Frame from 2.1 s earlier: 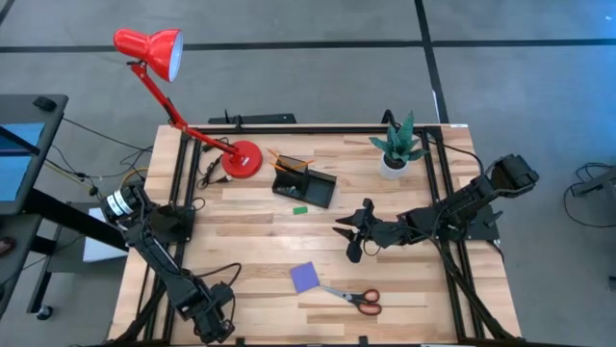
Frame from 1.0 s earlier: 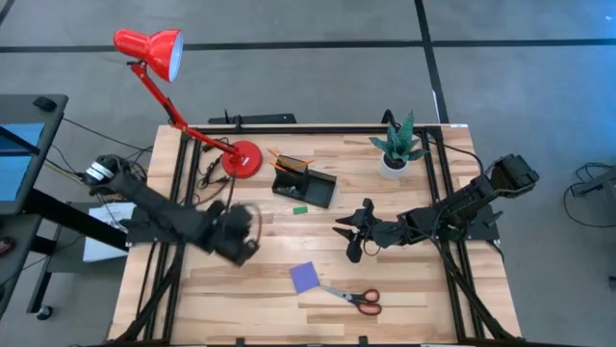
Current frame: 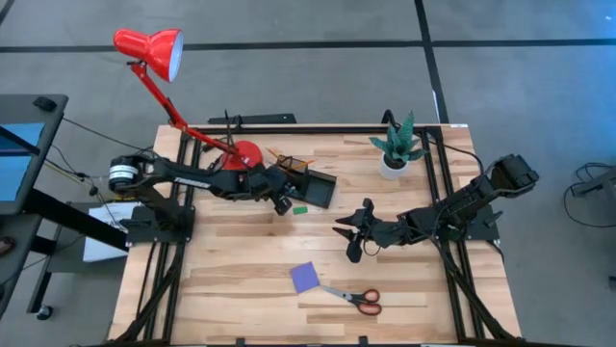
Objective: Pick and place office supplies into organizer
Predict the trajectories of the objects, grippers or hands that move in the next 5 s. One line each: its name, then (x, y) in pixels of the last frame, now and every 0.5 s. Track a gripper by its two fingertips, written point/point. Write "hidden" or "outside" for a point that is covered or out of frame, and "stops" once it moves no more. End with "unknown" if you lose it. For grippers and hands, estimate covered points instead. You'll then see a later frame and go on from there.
robot's right gripper: (333, 228)/(335, 222) (333, 228)/(335, 222) (333, 228)/(335, 222) (337, 235)/(339, 228) (375, 252)/(377, 246) (405, 255)/(408, 251) (401, 251)/(406, 244) stops

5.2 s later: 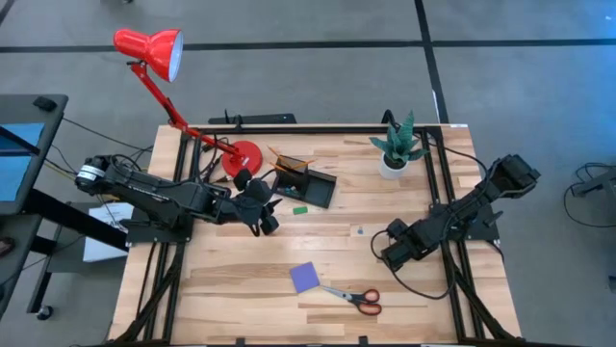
robot's right gripper: (401, 249)/(406, 246) (400, 247)/(401, 246) (398, 248)/(404, 241) (394, 245)/(399, 237) (394, 246)/(399, 240) (395, 242)/(395, 242) (389, 243)/(392, 239) (395, 242)/(404, 237) (388, 248)/(396, 246) (393, 244)/(401, 242) (389, 241)/(398, 240)

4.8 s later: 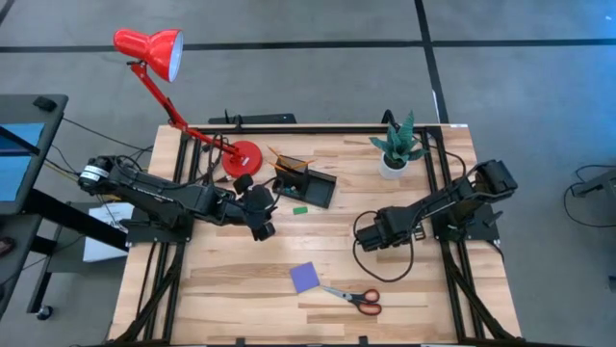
robot's left gripper: (273, 199)/(277, 207) (274, 201)/(277, 209) (271, 201)/(274, 209) (270, 201)/(273, 209) (270, 201)/(273, 209) (270, 201)/(273, 210) (270, 201)/(273, 210) (270, 201)/(273, 209) (270, 202)/(273, 210) (294, 222)/(295, 230) (346, 238)/(345, 249)
robot's right gripper: (389, 242)/(397, 240) (389, 243)/(397, 243) (388, 239)/(396, 240) (388, 240)/(396, 241) (389, 237)/(396, 239) (390, 234)/(395, 235) (389, 236)/(394, 237) (380, 229)/(383, 229) (376, 227)/(381, 225) (359, 215)/(365, 209) (373, 200)/(379, 195)

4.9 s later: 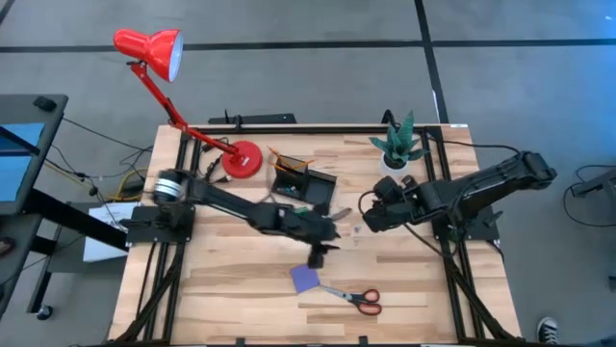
robot's left gripper: (341, 237)/(340, 246) (355, 232)/(355, 247) (356, 234)/(357, 248) (357, 232)/(358, 245) (357, 234)/(358, 245) (353, 239)/(354, 243) (351, 241)/(351, 243) (350, 240)/(350, 243) (348, 239)/(348, 240) (317, 209)/(317, 209) (289, 188)/(289, 188)
robot's right gripper: (373, 201)/(379, 195) (373, 201)/(379, 195) (372, 200)/(378, 194) (385, 180)/(392, 175) (390, 174)/(397, 170) (390, 174)/(397, 170) (390, 175)/(397, 171) (390, 175)/(397, 171) (390, 175)/(397, 171) (392, 183)/(399, 179) (393, 196)/(400, 192)

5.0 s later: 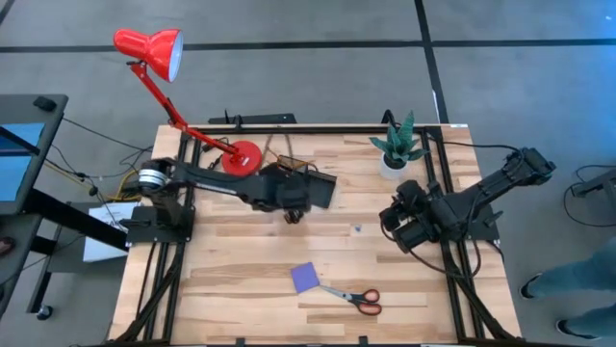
robot's left gripper: (289, 188)/(289, 188) (285, 184)/(285, 184) (283, 181)/(285, 183) (285, 182)/(287, 185) (284, 179)/(286, 182) (302, 205)/(303, 209) (338, 223)/(340, 232) (358, 224)/(361, 234) (356, 221)/(360, 231) (355, 221)/(359, 231) (352, 223)/(354, 227)
robot's right gripper: (393, 196)/(400, 192) (391, 195)/(398, 191) (389, 194)/(397, 190) (378, 211)/(385, 206) (365, 228)/(371, 221) (365, 227)/(370, 221) (374, 209)/(380, 203) (377, 205)/(383, 199) stops

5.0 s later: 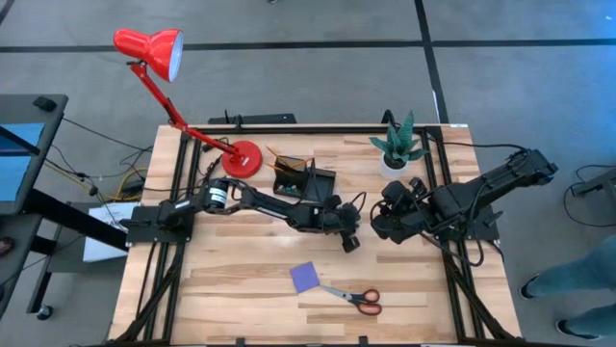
robot's left gripper: (352, 223)/(354, 227) (351, 226)/(352, 228) (330, 226)/(330, 228) (284, 195)/(285, 196) (284, 187)/(285, 189) (282, 179)/(283, 181) (281, 178)/(284, 183) (281, 182)/(286, 189) (281, 181)/(286, 188) (283, 183)/(284, 185) (282, 181)/(289, 190)

